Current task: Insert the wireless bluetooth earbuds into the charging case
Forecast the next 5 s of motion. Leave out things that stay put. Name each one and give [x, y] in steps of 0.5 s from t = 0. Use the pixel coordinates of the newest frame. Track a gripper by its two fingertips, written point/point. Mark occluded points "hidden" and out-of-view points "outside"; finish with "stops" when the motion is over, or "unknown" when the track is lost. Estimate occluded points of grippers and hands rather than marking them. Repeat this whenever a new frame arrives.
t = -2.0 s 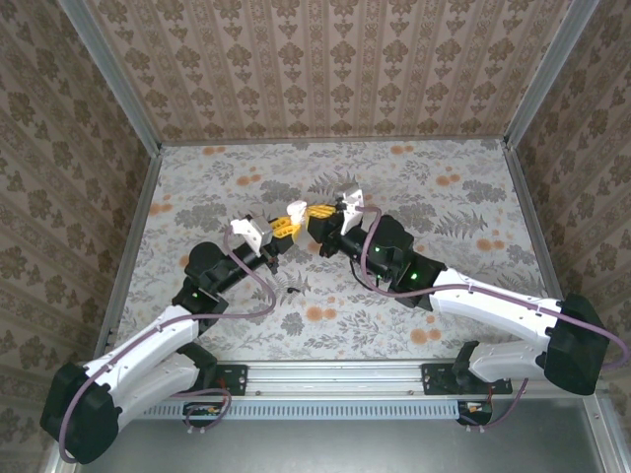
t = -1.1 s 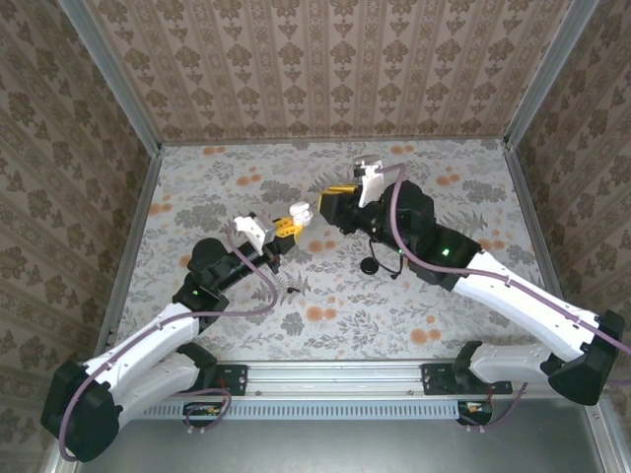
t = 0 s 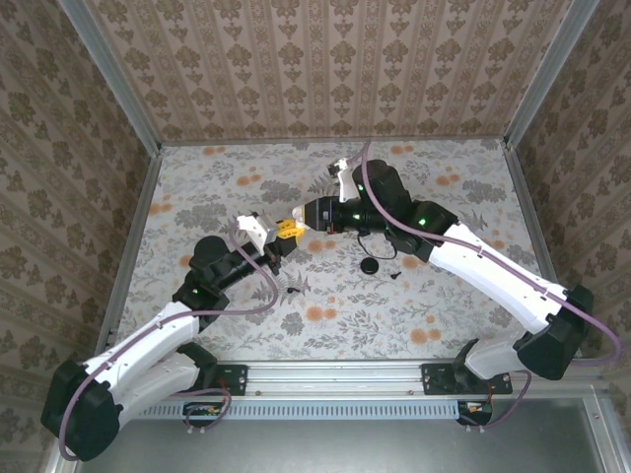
white charging case: [303, 217] [304, 218] hidden hidden [307, 223] [306, 221] [305, 222] [306, 224] [306, 230] [309, 237] [311, 238]
robot's left gripper: [300, 227]/[300, 227] [301, 228]/[301, 228] [302, 230]/[303, 230] [303, 231]/[304, 231] [303, 231]/[303, 231] [301, 228]/[302, 229] [301, 231]/[301, 231] [302, 233]/[302, 233] [302, 240]/[302, 240] [307, 248]/[307, 248] [308, 248]/[308, 248]
robot's right gripper: [303, 213]/[313, 213] [299, 216]/[309, 214] [296, 220]/[309, 216] [296, 220]/[312, 215] [302, 212]/[322, 209] [309, 215]/[325, 215] [307, 221]/[319, 221] [308, 221]/[312, 221] [307, 227]/[310, 227] [310, 237]/[312, 235] [306, 240]/[312, 235]

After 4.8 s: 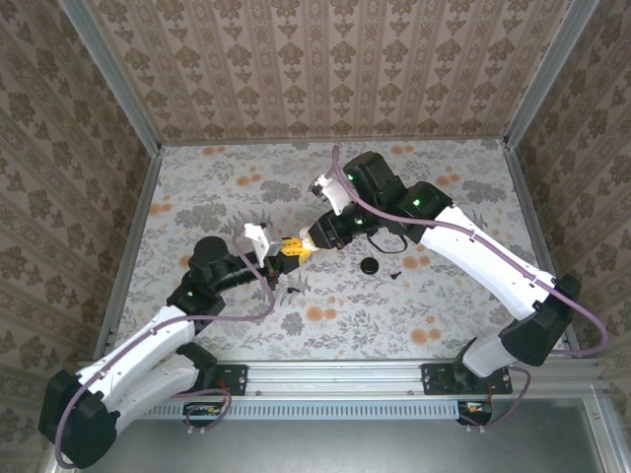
robot's right gripper: [308, 239]/[312, 235] [303, 242]/[313, 235] [301, 242]/[314, 233] [300, 240]/[315, 230] [302, 240]/[319, 228] [311, 228]/[334, 220] [327, 223]/[344, 221] [315, 235]/[327, 233] [318, 235]/[323, 234] [320, 242]/[323, 240] [319, 245]/[322, 242]

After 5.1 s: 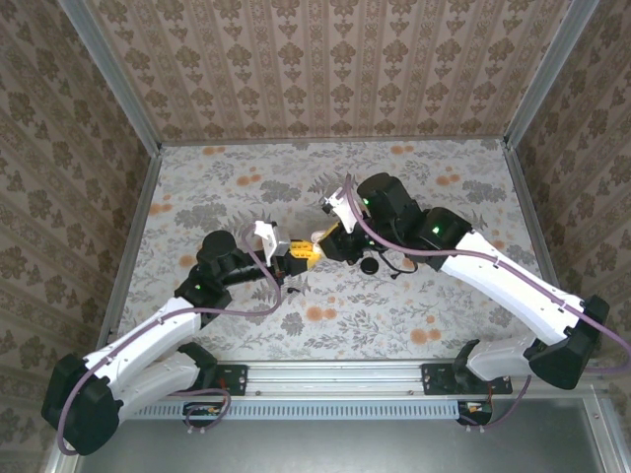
robot's left gripper: [317, 252]/[317, 253] [319, 251]/[319, 251] [321, 249]/[321, 249] [322, 248]/[322, 248] [311, 242]/[311, 242] [314, 246]/[314, 247] [315, 244]/[315, 245] stops
robot's right gripper: [318, 246]/[322, 241] [316, 248]/[322, 241] [321, 238]/[333, 228] [334, 229]/[344, 223] [365, 221]/[377, 221] [381, 220]/[392, 220] [385, 221]/[395, 221] [386, 224]/[395, 223] [385, 225]/[395, 225] [385, 227]/[395, 227] [387, 229]/[391, 229]

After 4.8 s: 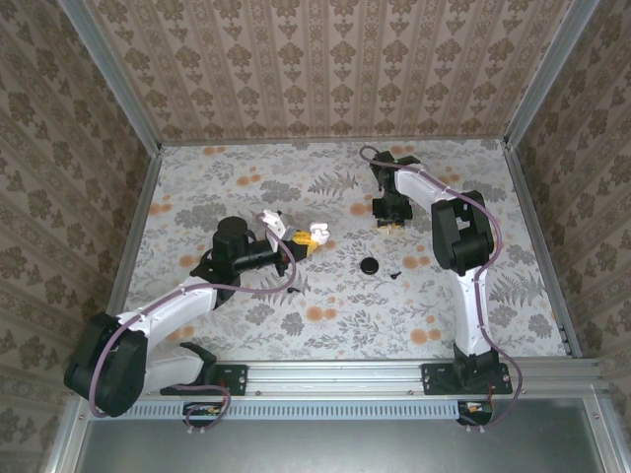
white charging case: [319, 234] [318, 230] [321, 225] [326, 221] [327, 218] stops
white earbud: [324, 235] [323, 230] [326, 226] [331, 223] [332, 221] stops
white earbud: [388, 229] [388, 228] hidden hidden hidden [334, 215] [330, 214] [329, 213] [330, 212] stops
robot's left gripper: [314, 241]/[314, 241] [312, 238]/[312, 239] [318, 236]/[318, 236] [321, 229]/[322, 230] stops
robot's right gripper: [386, 228]/[393, 227] [389, 232]/[393, 233] [375, 205]/[377, 205] [371, 194]/[372, 194] [349, 207]/[350, 207] [340, 207]/[341, 207] [336, 204]/[336, 204] [334, 208]/[334, 208] [333, 208]/[333, 208] [335, 213]/[335, 213] [341, 203]/[341, 203]

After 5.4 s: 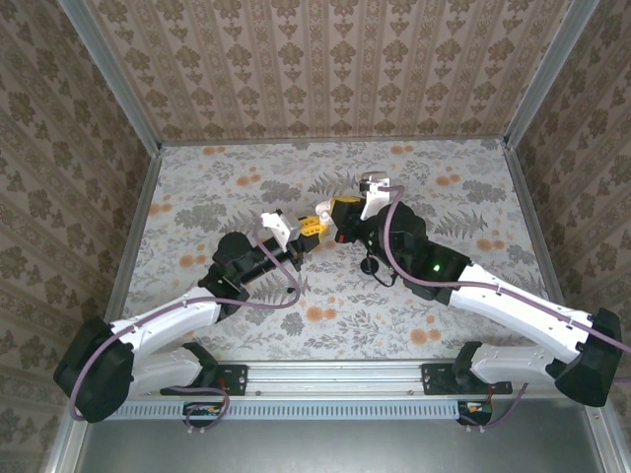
white charging case: [324, 212] [323, 211] [321, 210] [321, 211] [321, 212] [321, 214] [321, 218] [319, 219] [315, 217] [305, 220] [296, 224]
white earbud: [328, 216] [326, 215] [324, 214] [324, 215] [324, 216] [324, 218] [325, 222] [323, 223] [319, 221] [310, 222] [301, 225]
white earbud: [328, 207] [326, 206] [324, 206] [323, 208] [323, 209] [324, 211] [324, 213] [322, 214] [325, 226] [342, 261] [342, 261]
robot's left gripper: [324, 224]/[324, 224] [322, 223]/[322, 223] [321, 222]/[321, 222] [321, 223]/[321, 223] [321, 224]/[321, 224] [320, 226]/[320, 227] [320, 230]/[320, 230] [317, 229]/[317, 230] [314, 228]/[314, 228] [300, 230]/[300, 230] [293, 235]/[293, 235]
robot's right gripper: [335, 200]/[335, 200] [331, 200]/[331, 200] [328, 200]/[328, 200] [327, 205]/[327, 205] [327, 205]/[327, 205] [328, 207]/[333, 206] [328, 210]/[330, 209] [322, 212]/[327, 212] [322, 211]/[323, 211] [335, 217]/[336, 217] [341, 251]/[341, 251]

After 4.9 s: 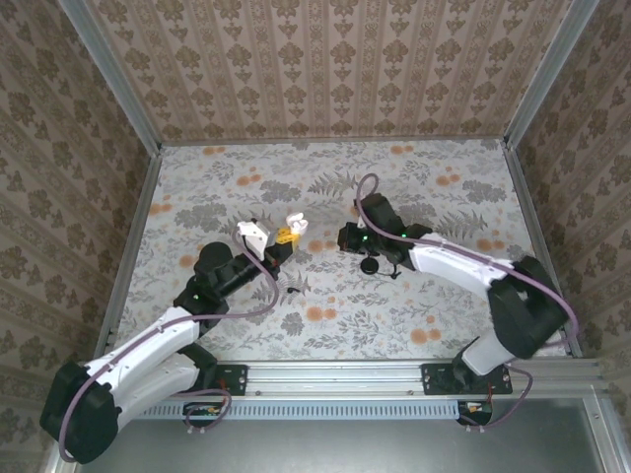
white charging case: [297, 224] [295, 224] [294, 225] [292, 227] [292, 228] [292, 228] [293, 227] [302, 224] [315, 219] stops
white earbud: [302, 225] [300, 225] [299, 226] [297, 228] [297, 229] [297, 229] [298, 228] [307, 225] [319, 221] stops
white earbud: [342, 261] [342, 261] [342, 261] [342, 261] [342, 261] [342, 261] [344, 257] [346, 251] hidden [327, 206] [319, 209]
robot's left gripper: [294, 234]/[294, 234] [291, 236]/[292, 236] [290, 235]/[291, 235] [290, 236]/[290, 236] [289, 238]/[289, 238] [289, 238]/[289, 238] [290, 238]/[290, 239] [295, 233]/[295, 233] [312, 229]/[312, 229] stops
robot's right gripper: [340, 238]/[341, 239] [339, 255]/[343, 256] [338, 252]/[349, 253] [336, 251]/[348, 249] [337, 260]/[348, 257] [337, 260]/[346, 258] [342, 259]/[345, 258] [344, 226]/[346, 226] [346, 202]/[347, 202] [333, 200]/[334, 200] [325, 206]/[326, 206]

